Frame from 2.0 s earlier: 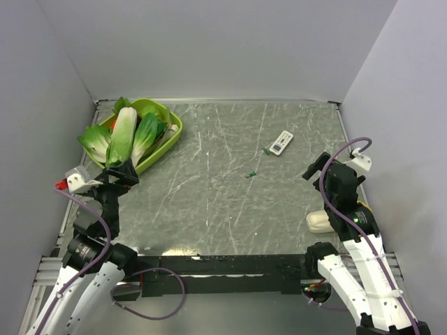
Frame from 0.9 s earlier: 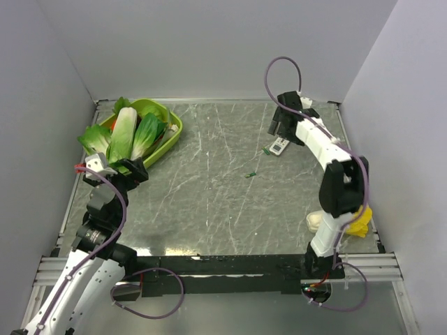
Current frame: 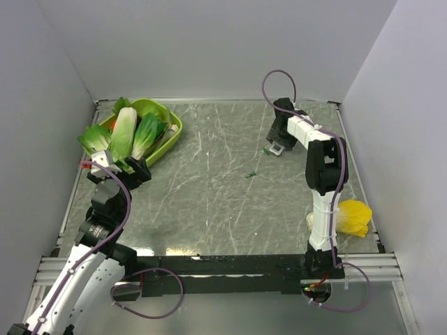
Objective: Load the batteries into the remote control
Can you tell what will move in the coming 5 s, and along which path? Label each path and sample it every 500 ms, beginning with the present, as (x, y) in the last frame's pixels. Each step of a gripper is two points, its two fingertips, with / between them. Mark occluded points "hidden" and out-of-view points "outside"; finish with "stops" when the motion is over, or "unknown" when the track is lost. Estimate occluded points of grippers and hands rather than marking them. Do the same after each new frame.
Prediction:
white remote control: (281, 143) (281, 142) (281, 140) (281, 142) (274, 131) (244, 132) (218, 147) (210, 156) (207, 158) (191, 154) (185, 152)
robot's left gripper: (118, 168)/(142, 158) (121, 168)/(145, 159) (122, 168)/(146, 159) (122, 168)/(146, 159) (144, 160)/(167, 158) (172, 148)/(188, 152) (191, 143)/(201, 152) (204, 143)/(209, 154) (211, 148)/(213, 155) (188, 145)/(199, 150) (179, 143)/(189, 139)
robot's right gripper: (274, 143)/(287, 150) (277, 141)/(288, 147) (275, 138)/(287, 144) (275, 141)/(285, 146) (273, 135)/(284, 140) (234, 137)/(241, 135) (216, 156)/(216, 147) (210, 167)/(207, 156) (207, 169)/(204, 159) (207, 170)/(212, 152) (189, 172)/(202, 156)

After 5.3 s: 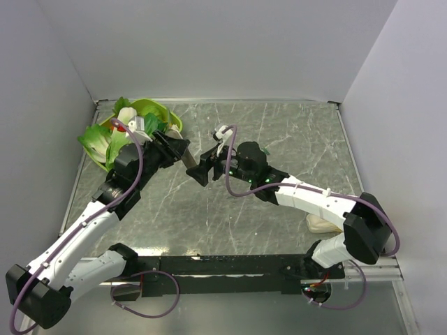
white remote control: (184, 151) (183, 151) (185, 146) (192, 133) (191, 133) (188, 136) (188, 135) (188, 134) (190, 143) (194, 158) (196, 163)
robot's left gripper: (178, 145)/(187, 140) (176, 145)/(186, 140) (161, 140)/(175, 136) (176, 146)/(185, 154) (191, 143)/(193, 154) (198, 143)/(198, 150) (200, 145)/(200, 152) (200, 147)/(200, 150) (195, 150)/(198, 153) (197, 171)/(200, 174) (199, 175)/(202, 177)
robot's right gripper: (186, 171)/(200, 157) (186, 168)/(190, 165) (188, 165)/(191, 162) (195, 152)/(196, 148) (195, 158)/(195, 154) (193, 161)/(193, 158) (193, 161)/(193, 157) (192, 161)/(192, 157) (197, 174)/(202, 155) (209, 179)/(214, 150) (200, 171)/(203, 144)

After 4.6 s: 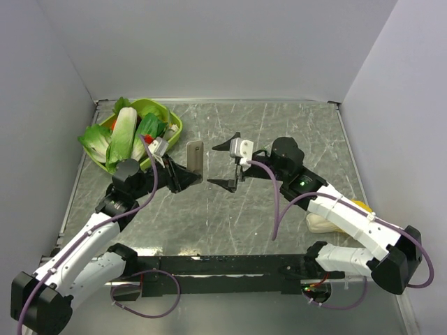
robot's right gripper: (207, 178)/(212, 149) (198, 169)/(201, 145) (197, 170)/(199, 148) (195, 168)/(196, 148) (196, 167)/(198, 147) (193, 168)/(194, 150) (195, 165)/(195, 158) (197, 182)/(197, 176) (195, 171)/(198, 152) (194, 166)/(196, 152) (194, 168)/(196, 156)

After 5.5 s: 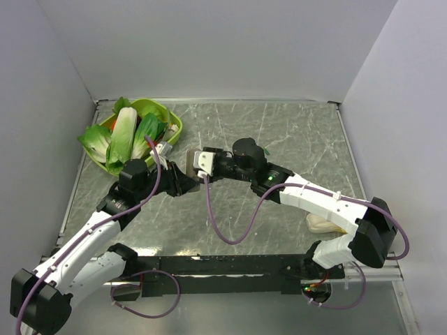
robot's right gripper: (193, 169)/(195, 154) (193, 171)/(194, 155) (192, 174)/(193, 160) (193, 175)/(195, 160) (194, 173)/(198, 153) (193, 175)/(197, 153) (192, 171)/(196, 151) (194, 170)/(199, 153) (194, 169)/(200, 151) (195, 166)/(201, 151) (197, 164)/(204, 149)

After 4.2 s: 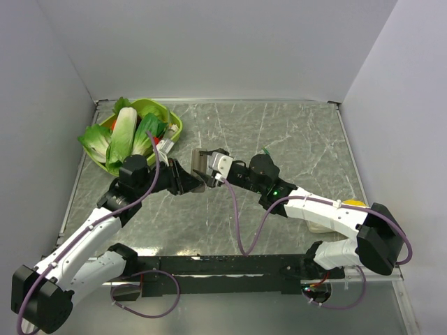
white remote control: (199, 170) (200, 172) (201, 173) (203, 179) (205, 189) (204, 199) stops
robot's left gripper: (201, 181)/(203, 182) (200, 181)/(203, 182) (200, 181)/(202, 182) (200, 188)/(202, 189) (203, 199)/(206, 199) (200, 211)/(203, 210) stops
robot's right gripper: (195, 168)/(200, 151) (195, 166)/(202, 151) (198, 164)/(205, 149) (207, 176)/(218, 154) (219, 194)/(224, 171) (213, 202)/(215, 181) (210, 206)/(213, 188) (211, 200)/(213, 185) stops

